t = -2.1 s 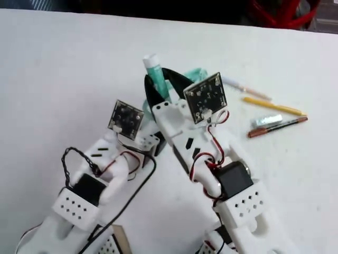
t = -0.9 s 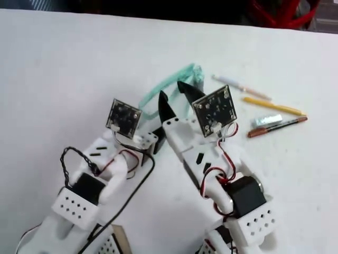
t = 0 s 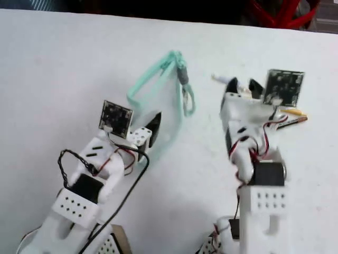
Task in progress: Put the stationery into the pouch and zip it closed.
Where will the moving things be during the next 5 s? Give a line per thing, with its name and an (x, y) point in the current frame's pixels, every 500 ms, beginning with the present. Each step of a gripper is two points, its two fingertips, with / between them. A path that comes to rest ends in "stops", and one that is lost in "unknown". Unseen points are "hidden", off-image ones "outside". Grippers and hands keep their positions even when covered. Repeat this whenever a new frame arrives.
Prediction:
small light blue eraser: hidden (267, 121) (267, 121) (267, 121) hidden (270, 128) (271, 115) stops
brown and black marker: (278, 127) (278, 127) (278, 127) (278, 127) (278, 126) (280, 133) stops
right gripper: (235, 77)/(251, 79) (224, 98)/(239, 101) (224, 100)/(239, 102) (237, 100)/(251, 104) (262, 101)/(274, 110) (279, 105)/(286, 119) (284, 106)/(290, 120) (287, 103)/(293, 116) (289, 102)/(294, 115) (292, 103)/(295, 114) (292, 104)/(296, 113)

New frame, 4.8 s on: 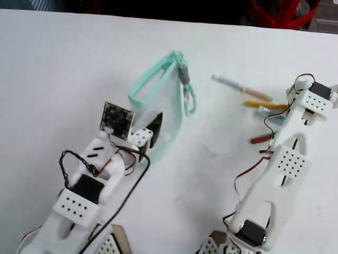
yellow pen: (275, 106) (275, 106) (275, 106) (275, 106) (274, 107) (270, 112) (272, 107) (282, 87) (288, 59) (293, 38) (301, 53)
small light blue eraser: (272, 115) (272, 115) (272, 115) (272, 115) (271, 116) (269, 119) stops
right gripper: (292, 104)/(296, 114) (292, 104)/(295, 113) (292, 104)/(295, 112) (292, 104)/(294, 111) (291, 105)/(294, 111) (288, 108)/(291, 115) (291, 102)/(293, 108) (303, 81)/(306, 88) (302, 48)/(307, 53) (302, 21)/(310, 25) (317, 33)/(328, 35)

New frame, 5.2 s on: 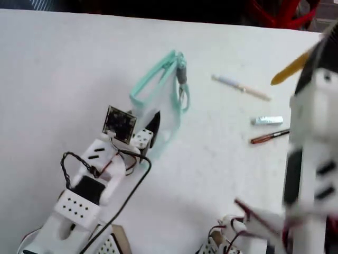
yellow pen: (305, 59) (318, 103) (298, 98) (244, 77) (190, 56) (161, 52) (153, 63) (153, 81) (160, 97) hidden hidden
left gripper: (134, 110)/(160, 110) (134, 110)/(160, 110) (134, 110)/(160, 110) (136, 110)/(162, 111) (137, 111)/(163, 112) (137, 111)/(163, 112) (137, 111)/(163, 112) (138, 111)/(164, 113) (139, 111)/(165, 115) stops
right gripper: (323, 38)/(335, 39) (337, 91)/(337, 91) (304, 82)/(318, 86) (246, 62)/(261, 62) (189, 43)/(203, 39) (156, 38)/(169, 33) (148, 53)/(159, 48) (149, 78)/(159, 74) (155, 90)/(168, 86) (156, 86)/(179, 76) (184, 75)/(211, 64)

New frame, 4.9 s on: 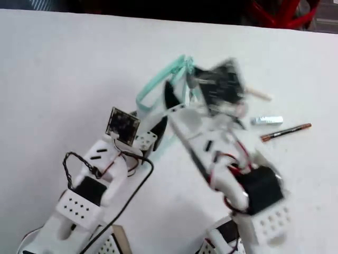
pastel lavender and pink pen: (242, 88) (242, 88) (242, 88) (242, 88) (242, 88) (242, 88) (241, 89) (238, 91) (228, 93) (222, 97) (223, 95)
right gripper: (167, 80)/(194, 67) (251, 52)/(279, 55) (250, 74)/(275, 76) (236, 85)/(257, 85) (234, 89)/(254, 86) (234, 91)/(249, 87) (237, 91)/(246, 87) (235, 91)/(242, 88) (224, 92)/(232, 91) (218, 92)/(226, 93) (219, 89)/(227, 90)

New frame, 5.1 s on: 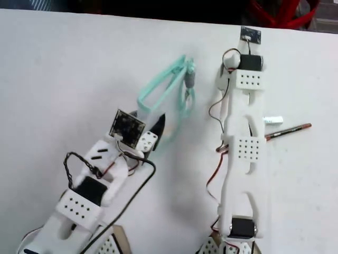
pastel lavender and pink pen: (223, 95) (224, 93) (224, 94) (230, 91) (233, 90) (226, 93) (227, 95) (229, 96) (224, 101) (205, 80) (171, 53)
right gripper: (220, 89)/(228, 90) (221, 86)/(229, 87) (221, 85)/(229, 86) (226, 83)/(235, 85) (228, 83)/(238, 86) (221, 89)/(231, 91) (222, 92)/(232, 93) (226, 90)/(235, 91) (221, 93)/(232, 93) (201, 72)/(213, 71) (163, 46)/(176, 42)

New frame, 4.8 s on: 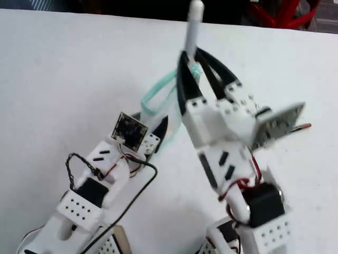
mint-trimmed mesh zipper pouch: (167, 110) (167, 110) (160, 107) (162, 110) (161, 109) (173, 116) stops
pastel lavender and pink pen: (190, 57) (153, 49) (154, 69) hidden hidden hidden hidden hidden hidden hidden hidden
left gripper: (144, 112)/(168, 115) (144, 112)/(168, 115) (133, 112)/(160, 116) (134, 113)/(159, 119) (140, 120)/(160, 139) (140, 128)/(151, 146) (136, 129)/(146, 147) (135, 128)/(160, 152) (134, 126)/(163, 145) (146, 124)/(172, 151) (149, 119)/(171, 137)
right gripper: (184, 51)/(197, 48) (145, 44)/(157, 40) (147, 67)/(158, 63) (150, 86)/(172, 75) (149, 85)/(173, 73) (162, 85)/(189, 74) (161, 92)/(187, 81) stops

